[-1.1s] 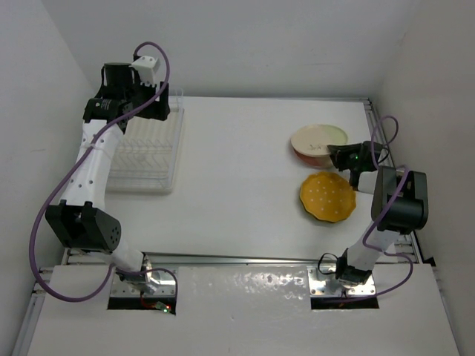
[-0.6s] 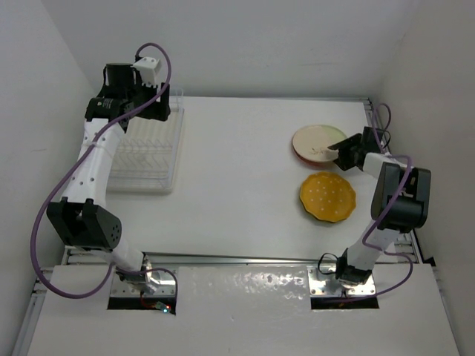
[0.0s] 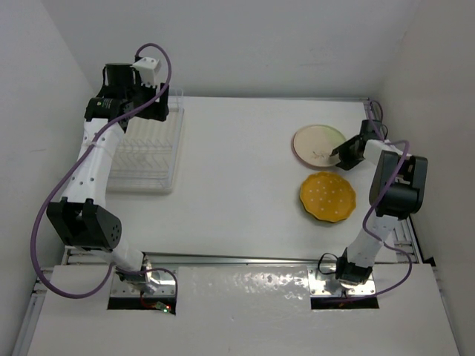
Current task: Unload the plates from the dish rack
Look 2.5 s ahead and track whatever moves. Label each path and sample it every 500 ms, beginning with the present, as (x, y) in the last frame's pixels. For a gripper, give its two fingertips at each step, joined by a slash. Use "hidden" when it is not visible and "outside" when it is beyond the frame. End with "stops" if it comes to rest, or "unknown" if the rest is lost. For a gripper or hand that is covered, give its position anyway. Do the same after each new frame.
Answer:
robot's left gripper: (146, 106)/(165, 111) (146, 107)/(166, 111) (146, 107)/(165, 112) (145, 107)/(165, 112) (135, 137)/(155, 146) (115, 177)/(146, 186)
robot's right gripper: (333, 157)/(337, 164) (339, 162)/(339, 162) (334, 157)/(340, 166) (343, 150)/(361, 166) (357, 168)/(382, 182) (373, 179)/(399, 196)

